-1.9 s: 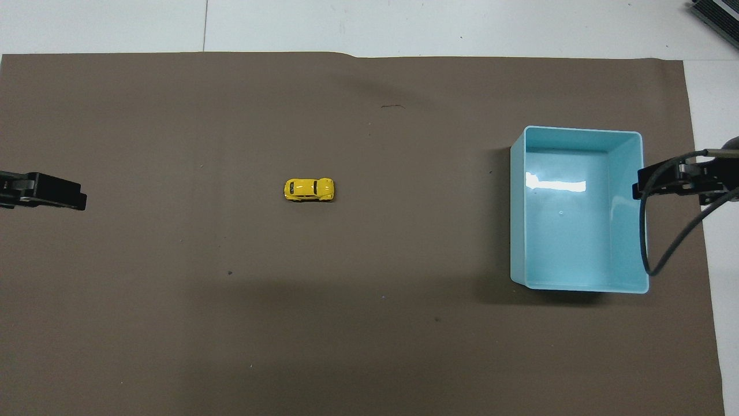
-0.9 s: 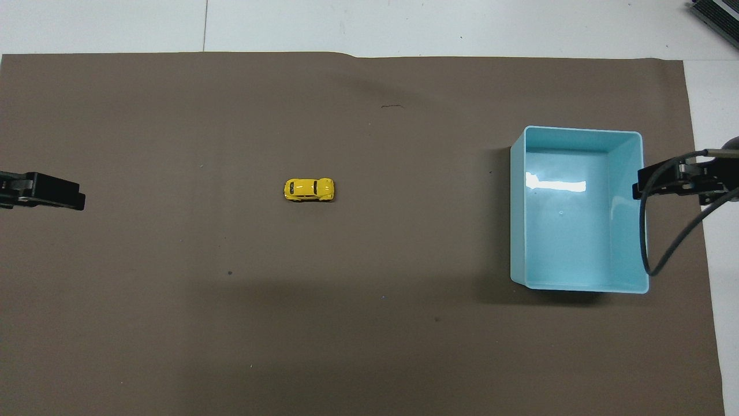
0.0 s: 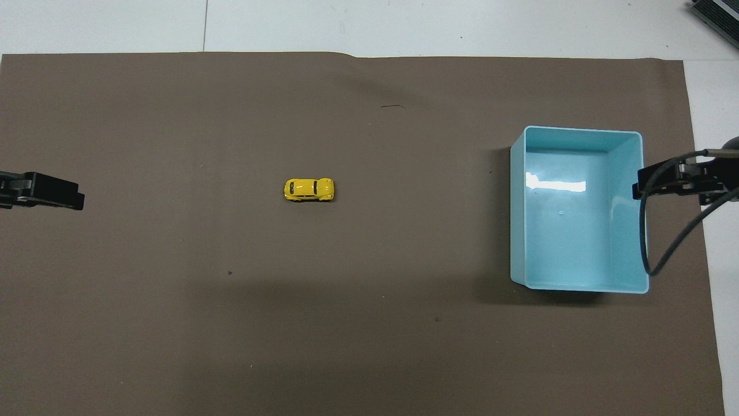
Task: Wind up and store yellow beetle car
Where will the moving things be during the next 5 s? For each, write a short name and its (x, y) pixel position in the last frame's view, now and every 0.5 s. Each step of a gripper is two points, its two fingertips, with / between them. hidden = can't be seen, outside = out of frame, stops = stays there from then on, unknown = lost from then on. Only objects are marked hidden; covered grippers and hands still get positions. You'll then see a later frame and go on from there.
robot's left gripper: (74, 201)/(6, 201) (74, 201)/(6, 201) (74, 201)/(6, 201) (74, 201)/(6, 201) (74, 200)/(6, 202) (75, 194)/(7, 210) (82, 187)/(21, 222) (94, 179)/(49, 231) (115, 165)/(95, 225) (130, 157)/(124, 216) (155, 150)/(156, 207)

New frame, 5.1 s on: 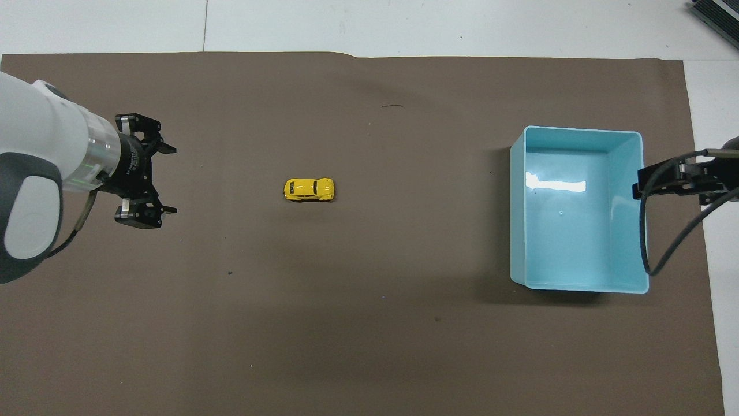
yellow beetle toy car: (309, 190) (309, 190) (309, 190) (309, 190) (309, 190) (310, 191) (309, 194) (293, 191) (264, 188) (247, 187) (231, 185)
robot's left gripper: (164, 151)/(166, 207) (228, 155)/(231, 204) (267, 156)/(274, 200) (293, 166)/(300, 207) (307, 172)/(313, 211) (307, 181)/(308, 200) (307, 181)/(306, 200) (289, 179)/(290, 197) (259, 177)/(260, 195) (231, 175)/(233, 193) (223, 174)/(225, 193)

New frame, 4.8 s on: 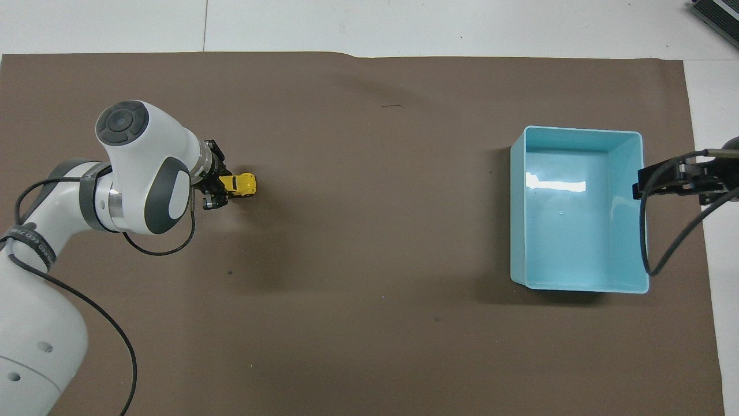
yellow beetle toy car: (232, 185) (229, 185) (272, 181) (411, 167) (479, 159) (485, 157) stops
robot's left gripper: (226, 175)/(227, 193) (223, 174)/(225, 193) (212, 159)/(215, 196) (211, 156)/(214, 194) (211, 155)/(215, 194) (211, 154)/(215, 193) (211, 153)/(214, 192) (197, 135)/(202, 178) (155, 101)/(159, 152) (113, 88)/(111, 144) (117, 84)/(95, 137)
robot's right gripper: (702, 196)/(639, 191) (702, 196)/(639, 191) (702, 196)/(639, 191) (702, 196)/(639, 191) (702, 196)/(639, 191) (702, 196)/(639, 191) (702, 196)/(639, 191) (702, 196)/(639, 191) (701, 196)/(638, 191) (665, 187)/(604, 185) (611, 189)/(554, 183)

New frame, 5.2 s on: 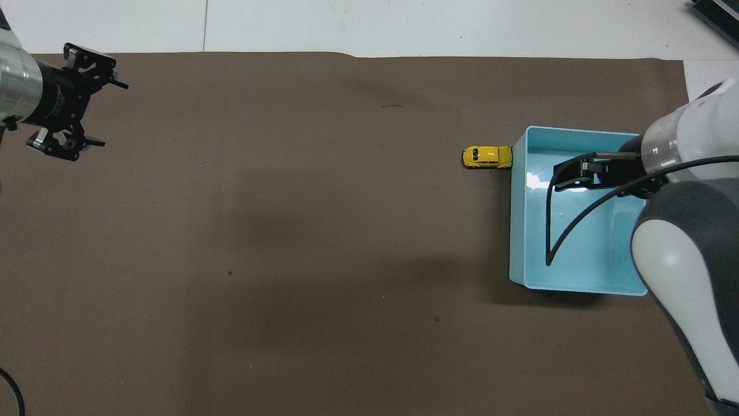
robot's left gripper: (121, 84)/(89, 131) (125, 93)/(79, 127) (131, 126)/(75, 141) (128, 157)/(70, 159) (128, 149)/(69, 151) (90, 150)/(22, 152) (95, 185)/(28, 184) stops
robot's right gripper: (593, 192)/(538, 181) (556, 200)/(509, 173) (532, 197)/(496, 160) (513, 185)/(494, 141) (509, 180)/(498, 136) (496, 179)/(489, 137) (492, 176)/(493, 136) (486, 183)/(486, 144) (484, 181)/(485, 144) (483, 169)/(483, 150) (472, 171)/(472, 152)

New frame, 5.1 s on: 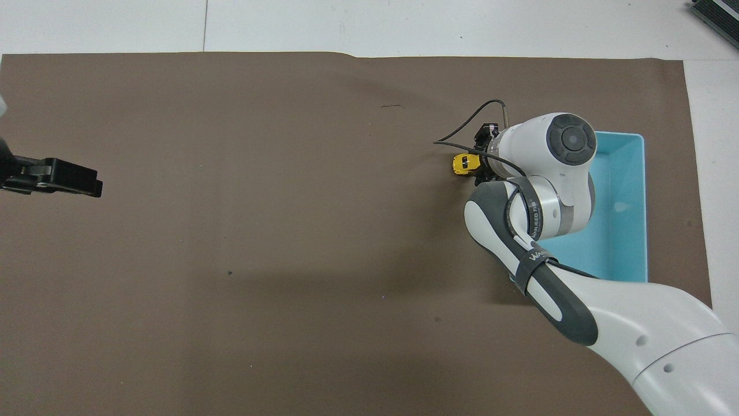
yellow beetle toy car: (477, 162) (479, 161) (485, 168) (500, 185) (539, 191) (572, 192) (597, 197) (596, 212) (577, 223) (567, 230) (563, 233)
robot's right gripper: (473, 170)/(472, 151) (474, 169)/(471, 148) (491, 182)/(482, 162) (510, 196)/(495, 178) (544, 199)/(523, 187) (596, 197)/(573, 190) (618, 209)/(596, 206) (606, 221)/(585, 219) (588, 232)/(568, 230) (581, 236)/(562, 234) (593, 232)/(555, 228)

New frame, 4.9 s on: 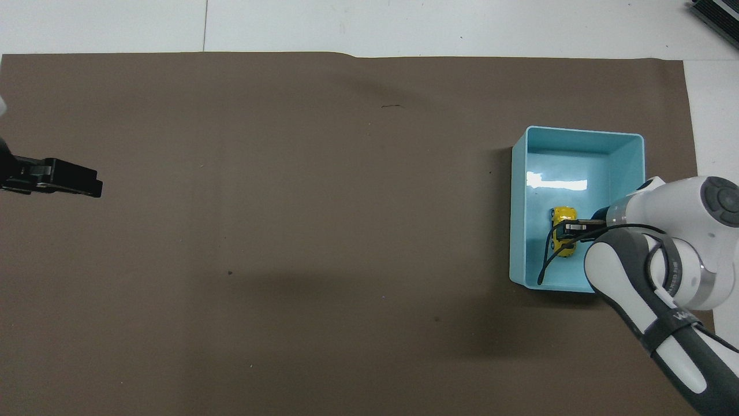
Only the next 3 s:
robot's right gripper: (588, 234)/(556, 231) (604, 216)/(562, 213) (616, 206)/(568, 199) (639, 198)/(587, 191) (675, 197)/(615, 190) stops

